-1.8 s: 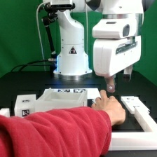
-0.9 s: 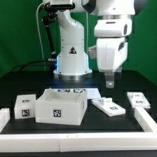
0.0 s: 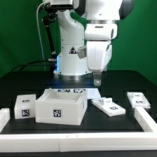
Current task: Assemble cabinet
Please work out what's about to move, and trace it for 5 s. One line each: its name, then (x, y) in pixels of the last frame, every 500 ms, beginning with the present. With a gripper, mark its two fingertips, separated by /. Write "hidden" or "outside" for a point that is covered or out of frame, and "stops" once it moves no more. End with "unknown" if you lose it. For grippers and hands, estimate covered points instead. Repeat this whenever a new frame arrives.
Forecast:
white cabinet body: (62, 106) (62, 106) (62, 106) (62, 106) (62, 106) (61, 106) (61, 106) (63, 107) (71, 114) (74, 117) (90, 119)
robot gripper: (97, 86)/(103, 78) (87, 87)/(93, 78) (74, 89)/(80, 80) (73, 95)/(79, 85) (73, 103)/(80, 92) (74, 101)/(79, 94) (76, 99)/(78, 96) (77, 99)/(78, 97) (83, 105)/(83, 102) (85, 107)/(85, 104) (97, 109)/(97, 106)

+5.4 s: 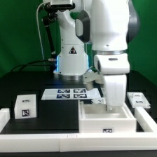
white cabinet body: (106, 122) (118, 121) (120, 121) stops
white cabinet door with handle: (139, 100) (139, 100) (139, 100) (139, 100) (139, 100) (139, 100) (139, 100) (139, 100) (138, 100) (138, 100) (134, 97)
robot gripper: (110, 111)/(108, 108) (121, 111)/(119, 108) (123, 113)/(120, 106) (130, 106)/(124, 96) (137, 96)/(131, 84) (139, 95)/(133, 84) (143, 97)/(136, 86) (146, 102)/(138, 91) (141, 102)/(136, 93) (138, 100)/(136, 95) (133, 96)/(132, 94)

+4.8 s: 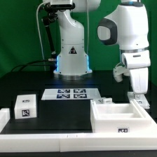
white cabinet door with handle: (138, 100) (126, 93) (121, 94) (117, 93) (121, 92) (119, 92) (118, 93) (119, 93) stops
robot gripper: (137, 99)/(136, 96) (126, 92)/(125, 90) (121, 92)/(121, 90) (117, 91)/(116, 89) (120, 91)/(120, 89) (118, 91)/(118, 89) (118, 91)/(117, 89) (119, 92)/(118, 90) stops

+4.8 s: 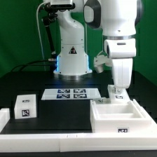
white cabinet door with handle: (119, 95) (120, 93) (120, 92) (120, 93) (120, 93) stops
robot gripper: (119, 94)/(118, 91) (120, 92)/(119, 90) (120, 91)/(119, 89) (120, 92)/(119, 89) (120, 92)/(119, 90) (121, 92)/(120, 90) stops

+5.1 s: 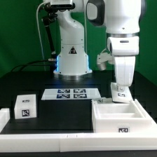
white cabinet door with handle: (121, 93) (122, 93) (123, 95) (123, 97) (123, 99) (123, 102) (126, 105) (129, 109) stops
robot gripper: (121, 91)/(120, 89) (122, 91)/(121, 89) (123, 93)/(122, 91) (123, 95)/(122, 93) (123, 98)/(122, 96) (123, 101)/(121, 98) (126, 103)/(124, 101) (129, 109)/(127, 106) (130, 111)/(127, 106) (132, 112)/(125, 99) (134, 97)/(125, 86)

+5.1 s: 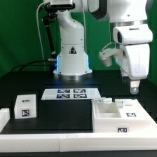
white cabinet door with handle: (108, 106) (108, 106) (108, 106) (108, 106) (108, 106) (108, 106) (108, 106) (108, 106) (106, 106) (104, 104) (101, 98)
robot gripper: (134, 94)/(126, 83) (134, 94)/(124, 83) (131, 95)/(118, 85) (127, 96)/(110, 87) (124, 98)/(106, 89) (121, 100)/(102, 91) (118, 103)/(99, 94) (114, 104)/(100, 98) (110, 103)/(103, 101) (107, 102)/(104, 100) (104, 96)/(101, 94)

